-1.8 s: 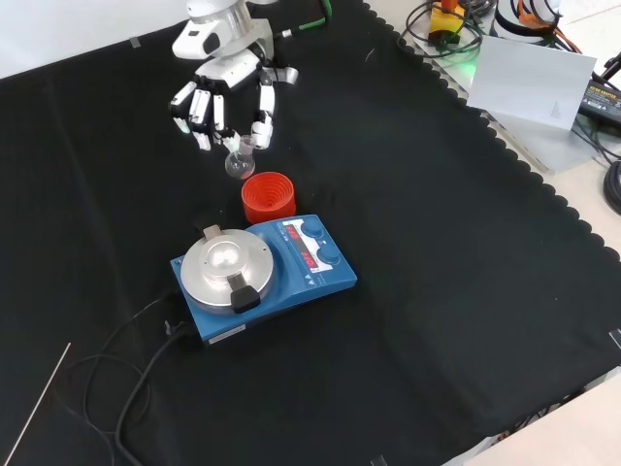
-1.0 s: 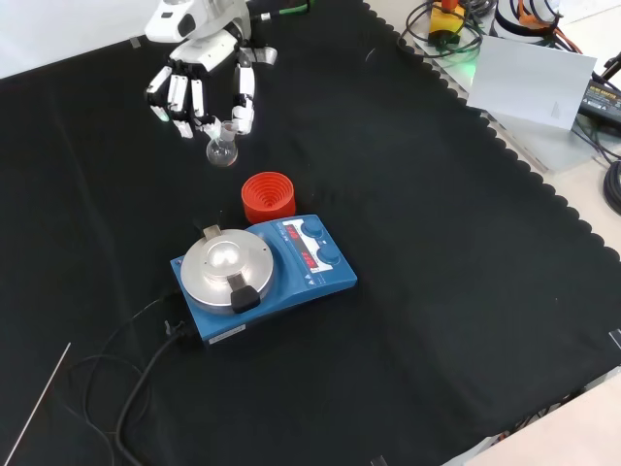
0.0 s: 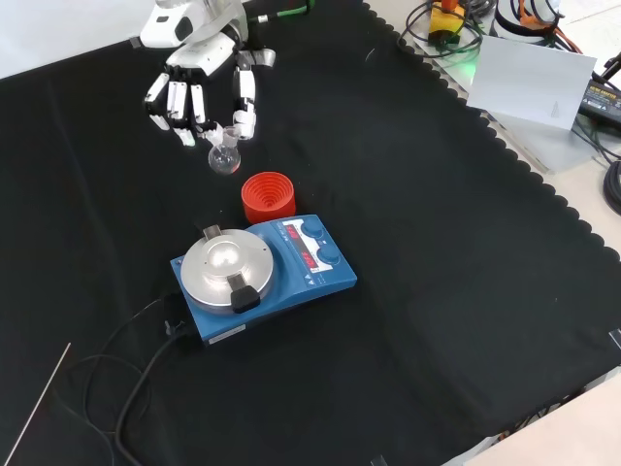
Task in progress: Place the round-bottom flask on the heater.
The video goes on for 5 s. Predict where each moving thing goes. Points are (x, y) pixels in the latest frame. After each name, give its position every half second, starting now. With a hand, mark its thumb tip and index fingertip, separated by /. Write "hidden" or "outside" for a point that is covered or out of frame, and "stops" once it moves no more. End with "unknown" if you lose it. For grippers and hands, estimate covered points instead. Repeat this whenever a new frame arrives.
clear round-bottom flask: (225, 154) (229, 156) (231, 165) (230, 175) (227, 187) (228, 198) (230, 208) (236, 218) (237, 227) (232, 236) (225, 244)
white five-fingered robot hand: (243, 134)/(219, 141) (246, 136)/(224, 144) (249, 144)/(227, 152) (248, 152)/(225, 162) (244, 163)/(222, 173) (245, 173)/(222, 184) (244, 183)/(221, 195) (249, 194)/(227, 207) (249, 203)/(227, 216) (244, 211)/(222, 225) (236, 220)/(214, 233)

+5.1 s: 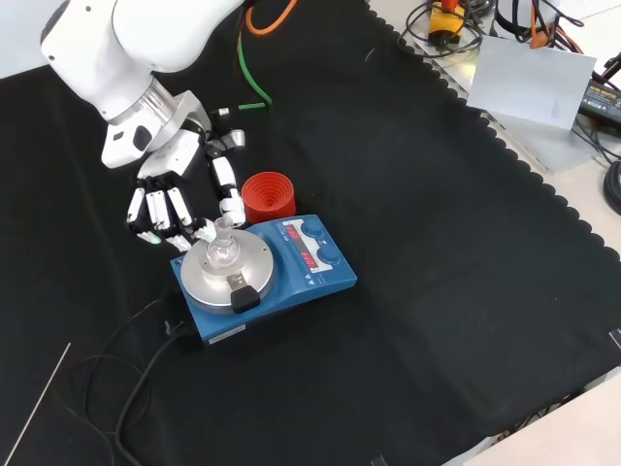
white five-fingered robot hand: (235, 221)/(213, 235) (236, 224)/(214, 237) (237, 225)/(214, 239) (236, 226)/(214, 241) (236, 228)/(213, 244) (235, 229)/(212, 247) (238, 224)/(212, 243) (242, 219)/(212, 240) (238, 200)/(209, 221) (237, 190)/(213, 213) (236, 178)/(221, 209)

